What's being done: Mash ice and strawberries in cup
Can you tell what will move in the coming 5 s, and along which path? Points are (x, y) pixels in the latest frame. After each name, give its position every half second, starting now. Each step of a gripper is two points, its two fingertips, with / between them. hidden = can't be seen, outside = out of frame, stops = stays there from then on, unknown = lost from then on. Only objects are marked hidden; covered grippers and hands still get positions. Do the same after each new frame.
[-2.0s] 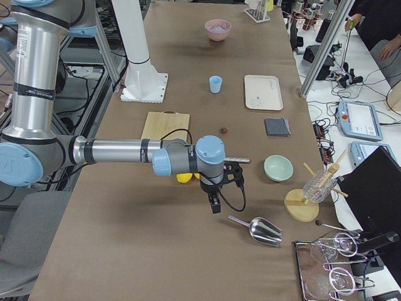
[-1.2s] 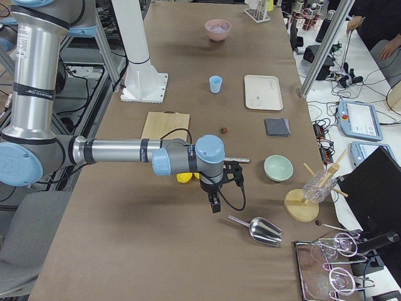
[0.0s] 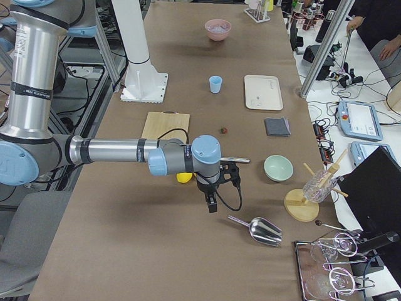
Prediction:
robot's left gripper: outside outside outside outside/(222, 2) (218, 8)/(219, 12) (213, 18)/(215, 22) (210, 24)/(211, 29) (210, 26)/(210, 31) (209, 28)/(210, 32) stops
robot's right gripper: (207, 188)/(212, 209) (206, 187)/(210, 208) (204, 187)/(208, 208) (204, 186)/(208, 207) (204, 188)/(207, 209) (202, 192)/(205, 213) (202, 194)/(205, 215) (202, 195)/(205, 216) (202, 194)/(205, 216) stops

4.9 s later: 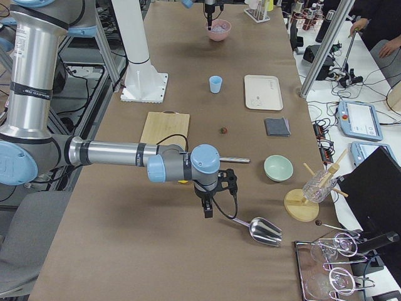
clear ice cube: (211, 29) (211, 28) (215, 26) (229, 23) (226, 42) hidden hidden hidden hidden hidden hidden
robot's left gripper: (209, 30)/(209, 33) (209, 31)/(209, 33) (214, 30)/(214, 31) (230, 27)/(230, 28) (228, 44)/(228, 45) (222, 68)/(222, 69) (218, 77)/(218, 79) (219, 76)/(219, 80) (227, 56)/(224, 63) (230, 33)/(224, 41) (227, 24)/(221, 29)

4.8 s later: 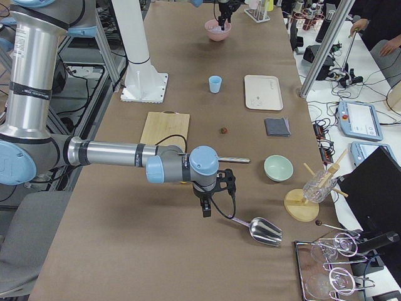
robot's left gripper: (228, 26)/(222, 33) (227, 24)/(221, 29) (224, 27)/(220, 30) (223, 27)/(218, 30) (222, 28)/(218, 31) (221, 28)/(218, 31) (221, 29)/(218, 31) (221, 29)/(218, 31) (221, 30)/(219, 32) (220, 30)/(219, 31) (222, 26)/(221, 27)

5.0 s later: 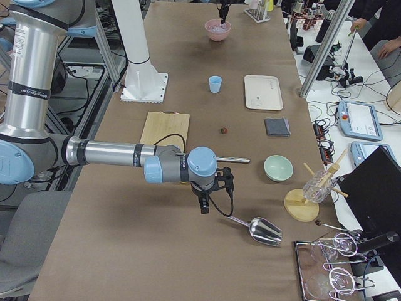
clear ice cube: (222, 23) (226, 29) (222, 44) (217, 60) (213, 76) hidden hidden hidden hidden hidden hidden
robot's left gripper: (223, 25)/(221, 26) (226, 31)/(225, 31) (219, 55)/(218, 57) (214, 73)/(214, 75) (212, 77)/(212, 79) (219, 65)/(218, 71) (225, 41)/(222, 47) (223, 22)/(216, 28) (219, 20)/(210, 25) (218, 21)/(209, 26) (217, 24)/(208, 28)

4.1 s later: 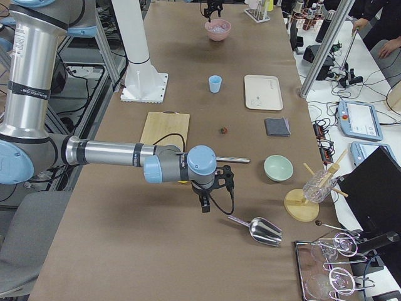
clear ice cube: (212, 28) (212, 28) (212, 28) (212, 28) (211, 28) (211, 26) (212, 27) (217, 38) (218, 51) (213, 66) (210, 74)
robot's left gripper: (218, 20)/(209, 25) (218, 22)/(209, 27) (216, 25)/(208, 29) (215, 28)/(207, 31) (213, 29)/(208, 32) (211, 29)/(208, 30) (216, 25)/(214, 26) (225, 33)/(223, 33) (219, 56)/(218, 57) (213, 74)/(212, 75) (213, 77)/(212, 78)

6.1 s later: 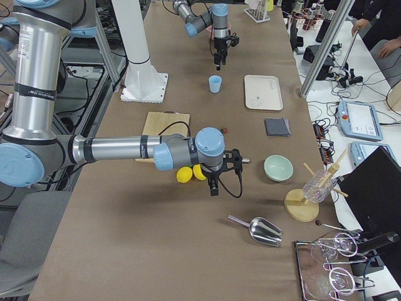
red strawberry: (224, 130) (224, 130) (224, 130) (224, 130) (225, 125) (226, 117) (227, 109) (218, 90) (213, 78) hidden hidden
robot's left gripper: (223, 68)/(218, 73) (231, 48)/(226, 53) (230, 38)/(226, 44) (230, 28)/(227, 33) (230, 26)/(226, 32) (230, 25)/(227, 31) (234, 15)/(230, 22) (235, 12)/(231, 18) stops
robot's right gripper: (211, 170)/(214, 190) (225, 134)/(227, 151) (223, 116)/(225, 130) (221, 121)/(223, 133) (222, 125)/(224, 133) (224, 125)/(225, 129) (225, 106)/(226, 110) (218, 79)/(218, 84) (211, 77)/(212, 81) stops

